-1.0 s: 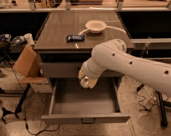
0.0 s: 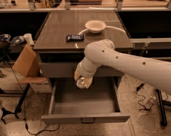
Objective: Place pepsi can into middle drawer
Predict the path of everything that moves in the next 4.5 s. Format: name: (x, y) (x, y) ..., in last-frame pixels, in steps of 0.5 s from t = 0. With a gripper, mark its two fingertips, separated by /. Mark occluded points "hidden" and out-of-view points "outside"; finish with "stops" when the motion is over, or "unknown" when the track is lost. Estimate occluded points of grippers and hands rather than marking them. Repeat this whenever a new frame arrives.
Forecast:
pepsi can: (82, 82) (77, 84) (76, 89) (78, 94) (82, 100) (86, 106) (87, 108) (87, 109) (83, 102) (80, 96)
robot gripper: (76, 80)/(87, 88) (71, 83)/(81, 90) (71, 88)/(81, 94) (73, 93)/(83, 99) (77, 98)/(86, 105) (81, 104)/(90, 112) (82, 105)/(91, 115) (82, 105)/(90, 115) (81, 101)/(95, 118) (81, 98)/(99, 121)

